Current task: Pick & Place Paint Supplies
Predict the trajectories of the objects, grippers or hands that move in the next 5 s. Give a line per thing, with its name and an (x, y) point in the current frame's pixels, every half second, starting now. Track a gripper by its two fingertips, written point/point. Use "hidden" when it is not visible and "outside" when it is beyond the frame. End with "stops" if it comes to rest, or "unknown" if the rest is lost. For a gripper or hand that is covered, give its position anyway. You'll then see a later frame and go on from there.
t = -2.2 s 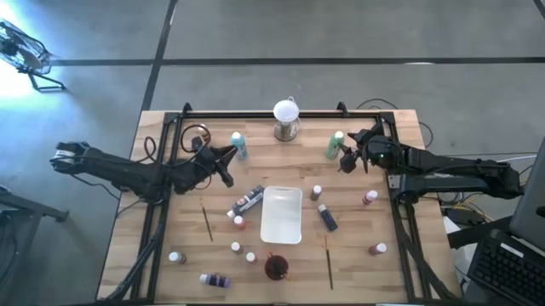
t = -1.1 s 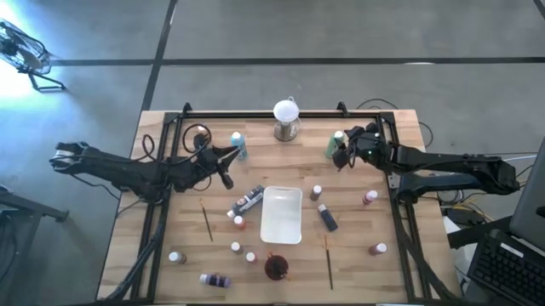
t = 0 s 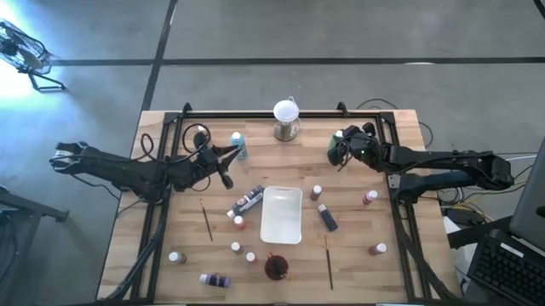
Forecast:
green paint bottle: (335, 145) (331, 144) (328, 142) (324, 144) (308, 169) (297, 189) (293, 195) stops
robot's right gripper: (333, 135)/(339, 131) (333, 135)/(338, 132) (331, 129)/(335, 125) (324, 134)/(327, 128) (310, 161)/(311, 154) (296, 185)/(297, 178) (286, 196)/(286, 189) (287, 196)/(287, 189) (288, 194)/(289, 188) stops

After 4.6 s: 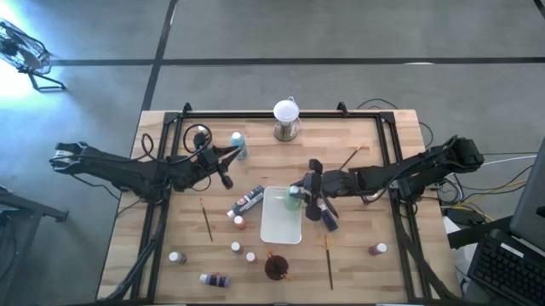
robot's left gripper: (238, 147)/(240, 150) (238, 147)/(240, 150) (238, 147)/(240, 150) (238, 147)/(240, 150) (238, 147)/(240, 150) (229, 134)/(236, 142) (229, 132)/(235, 140) (233, 131)/(238, 140) (240, 132)/(244, 140) (243, 132)/(247, 140) (244, 133)/(246, 139)
robot's right gripper: (289, 193)/(290, 187) (290, 192)/(290, 186) (290, 193)/(291, 185) (292, 192)/(294, 178) (321, 175)/(322, 161) (337, 160)/(340, 147) (336, 157)/(341, 142) stops

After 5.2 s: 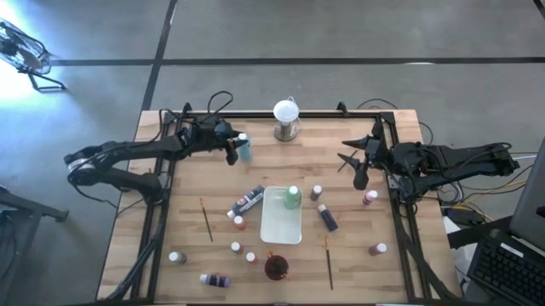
light blue paint bottle: (244, 148) (253, 153) (258, 171) (263, 183) (267, 189) (272, 194) stops
robot's left gripper: (244, 135)/(247, 140) (250, 139)/(250, 145) (258, 156)/(256, 164) (261, 170)/(259, 177) (274, 180)/(271, 187) (279, 184)/(276, 191) (280, 187)/(278, 193) (282, 183)/(277, 196) (259, 180)/(253, 194) (227, 168)/(229, 180) (195, 173)/(206, 178)

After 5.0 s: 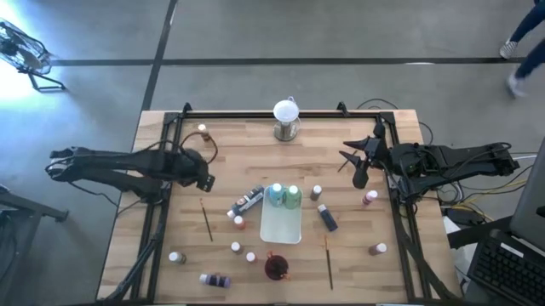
robot's left gripper: (195, 173)/(206, 178) (191, 183)/(203, 185) (193, 191)/(205, 192) (190, 195)/(202, 195) (193, 197)/(206, 198) (197, 200)/(206, 201) (199, 201)/(204, 201) (202, 199)/(202, 200) (208, 197)/(208, 197) (214, 194)/(214, 194) (217, 188)/(217, 188)

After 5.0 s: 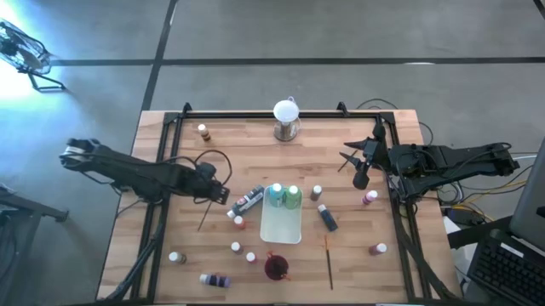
thin paintbrush: (208, 210) (211, 206) (221, 196) (235, 197) (245, 217) (247, 250) (257, 265) (263, 271) (268, 271) (274, 271) (277, 271)
robot's left gripper: (217, 188)/(217, 188) (223, 186)/(223, 186) (229, 179)/(229, 179) (246, 189)/(246, 189) (247, 214)/(247, 214) (247, 252)/(247, 252) (261, 272)/(261, 272) (264, 275)/(264, 275) (269, 277)/(269, 277) (275, 272)/(275, 272) (277, 268)/(275, 271)

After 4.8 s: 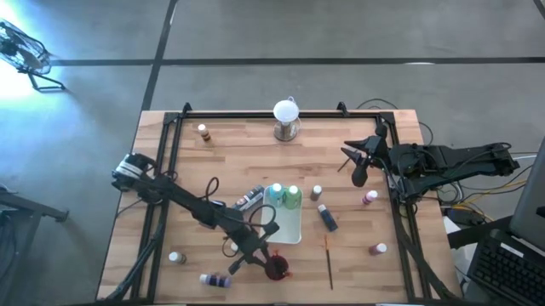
robot's left gripper: (276, 270)/(274, 272) (275, 264)/(272, 267) (259, 219)/(259, 223) (249, 200)/(250, 204) (244, 195)/(245, 200) (234, 179)/(236, 189) (224, 166)/(228, 175) (216, 150)/(222, 157) (213, 148)/(220, 155) stops
robot's right gripper: (341, 149)/(343, 143) (342, 149)/(343, 146) (344, 151)/(345, 149) (344, 152)/(346, 148) (343, 153)/(346, 147) (343, 155)/(346, 148) (349, 145)/(354, 140) (350, 145)/(357, 142) (352, 136)/(359, 138) (355, 145)/(364, 147) (355, 144)/(362, 146)

